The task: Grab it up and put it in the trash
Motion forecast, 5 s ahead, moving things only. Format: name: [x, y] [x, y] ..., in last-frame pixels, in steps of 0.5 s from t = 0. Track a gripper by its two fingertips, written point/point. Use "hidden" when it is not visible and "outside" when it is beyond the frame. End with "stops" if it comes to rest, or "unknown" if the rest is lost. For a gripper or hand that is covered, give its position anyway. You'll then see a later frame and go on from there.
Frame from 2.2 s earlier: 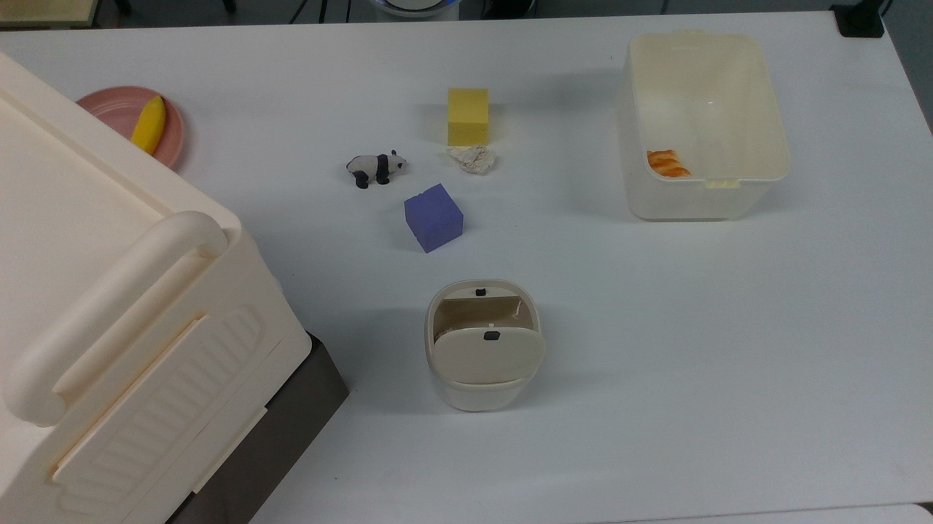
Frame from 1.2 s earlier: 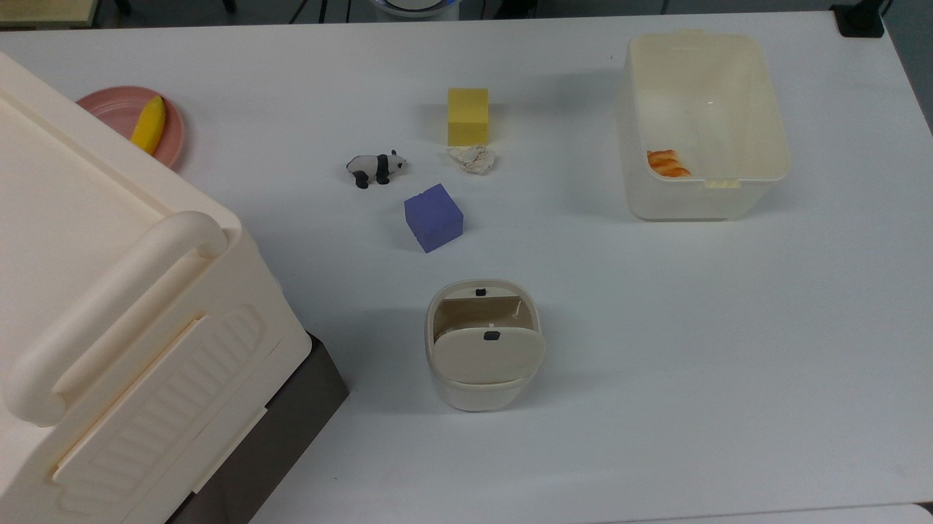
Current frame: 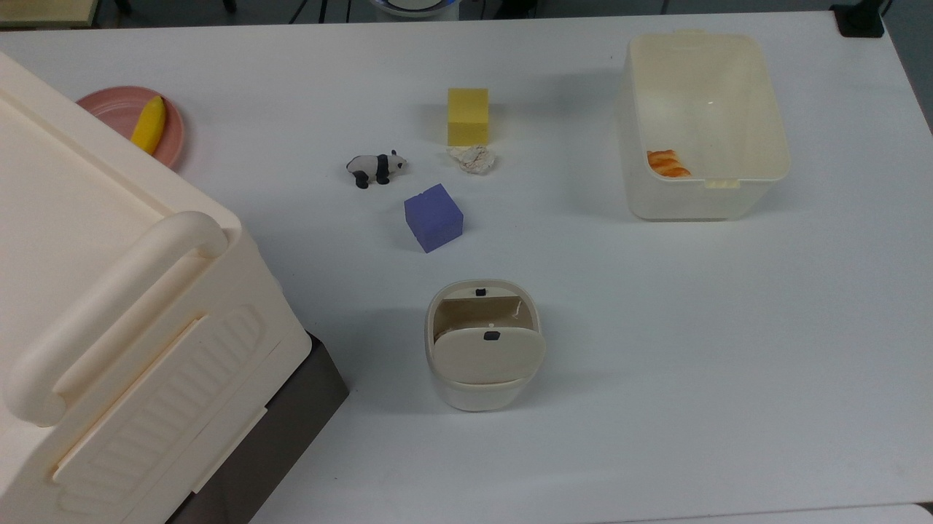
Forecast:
gripper: outside outside outside outside outside [364, 48]/[442, 51] [417, 67]/[489, 64] [429, 74]/[494, 68] [424, 91]/[485, 83] [414, 132]/[474, 125] [415, 127]/[474, 119]

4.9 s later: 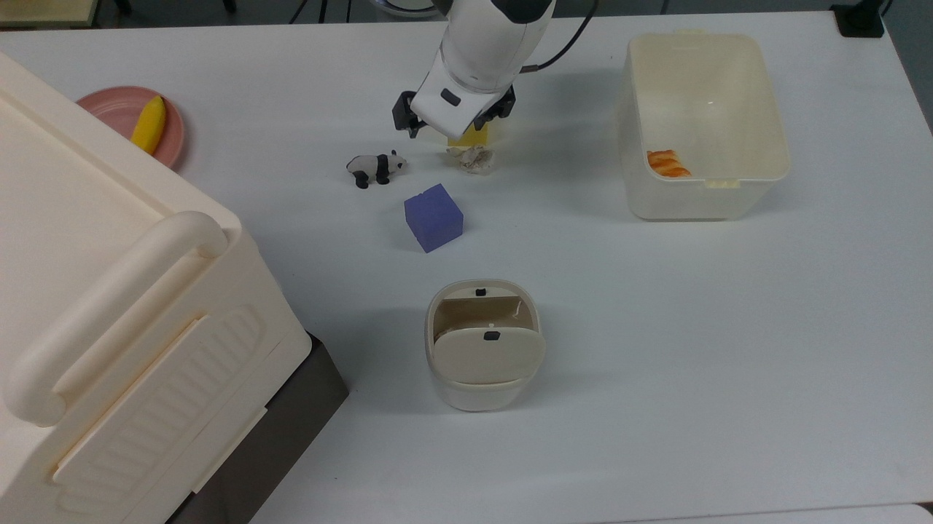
gripper: [416, 131]/[476, 123] [421, 115]/[480, 108] [424, 118]/[487, 112] [424, 120]/[485, 114] [438, 124]/[497, 116] [467, 142]/[526, 132] [458, 143]/[517, 134] [410, 143]/[467, 139] [443, 141]/[496, 131] [444, 146]/[498, 135] [449, 162]/[502, 146]

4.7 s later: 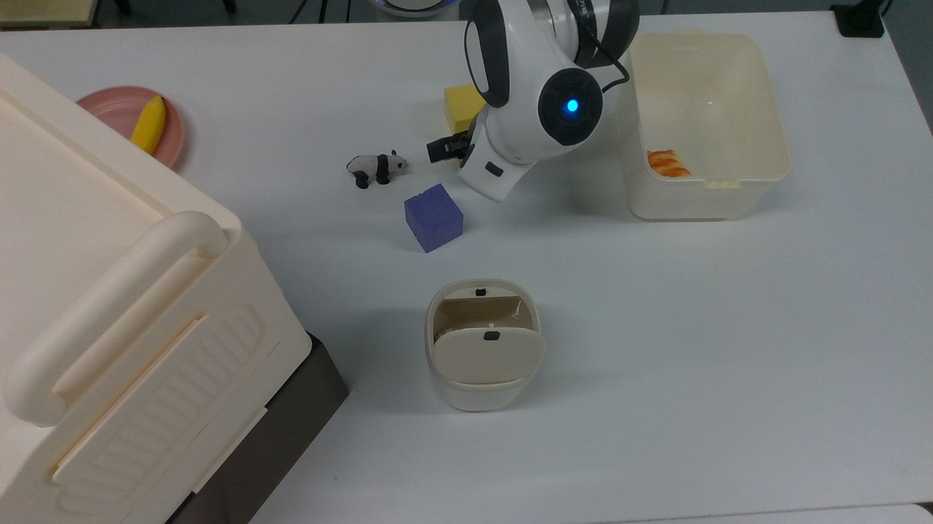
crumpled white paper: hidden [469, 163] [460, 161] [456, 161] [461, 163] [488, 137] [493, 119] [477, 152] [462, 208] [448, 267] [446, 298]
gripper: [445, 151]/[499, 139] [450, 162]/[499, 147] [467, 158]/[481, 153] [473, 156]/[474, 156] [478, 160]/[480, 159] [519, 133]/[520, 132] [527, 102]/[529, 102] [506, 131]/[508, 131] [485, 198]/[486, 197] [469, 256]/[471, 255] [466, 290]/[468, 289]

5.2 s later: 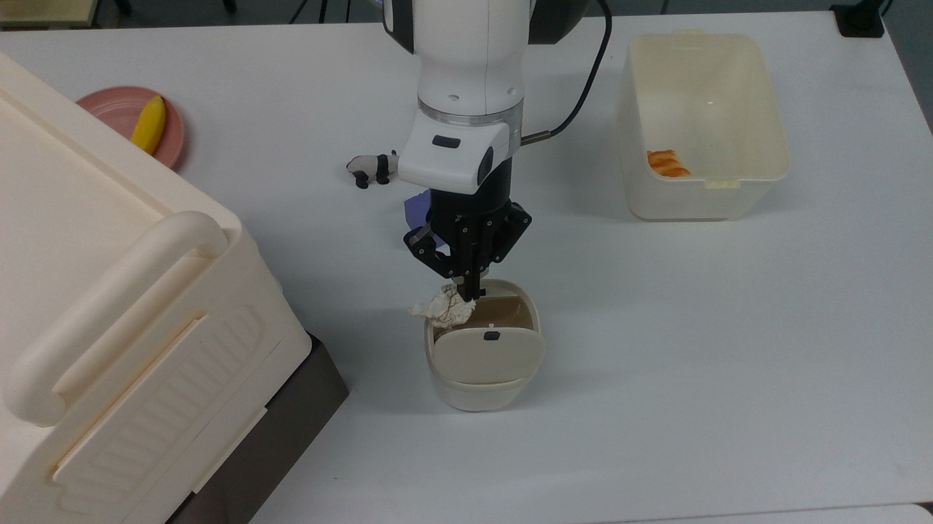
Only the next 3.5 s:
crumpled white paper: [446, 306] [489, 328] stops
gripper: [468, 293]/[470, 292] [477, 296]/[507, 285] [463, 289]/[535, 264] [397, 102]/[478, 95] [374, 16]/[457, 21] [393, 19]/[475, 23] [393, 30]/[478, 40] [391, 30]/[476, 40]

